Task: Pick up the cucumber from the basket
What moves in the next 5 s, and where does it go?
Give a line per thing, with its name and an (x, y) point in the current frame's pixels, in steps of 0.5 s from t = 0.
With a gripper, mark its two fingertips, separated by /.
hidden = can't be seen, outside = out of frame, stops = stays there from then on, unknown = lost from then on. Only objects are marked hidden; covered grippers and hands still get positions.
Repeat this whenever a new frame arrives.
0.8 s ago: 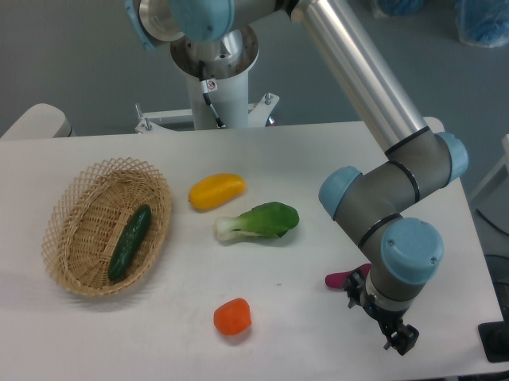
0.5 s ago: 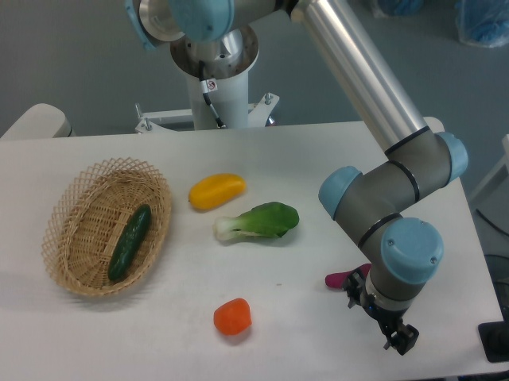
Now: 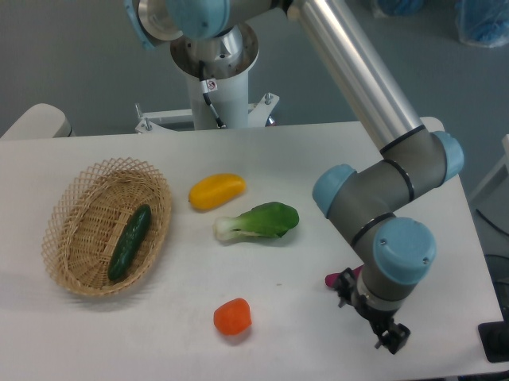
dark green cucumber: (130, 242) (130, 242) (130, 242) (130, 242) (130, 242) (130, 242) (130, 242) (128, 241) (127, 241) (155, 249) (215, 271)
gripper: (384, 345)/(349, 306) (315, 324)/(279, 289) (216, 273)/(184, 242) (162, 249)/(130, 222) (146, 243)/(115, 219) (142, 251)/(110, 229) (144, 255)/(113, 235) (130, 249)/(126, 246) (127, 245)/(122, 242) (142, 249)/(136, 245) (211, 280)/(205, 276)

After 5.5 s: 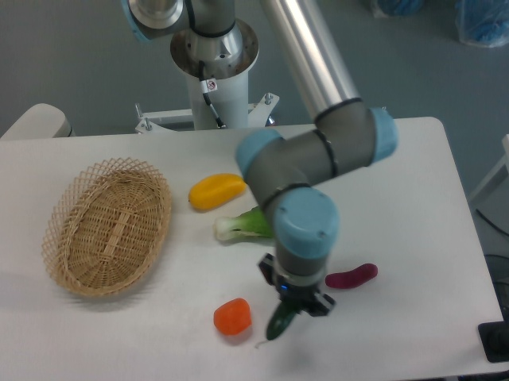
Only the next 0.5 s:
dark green cucumber: (292, 303) (323, 319)
gripper: (297, 303)/(290, 298) (339, 327)/(332, 322)

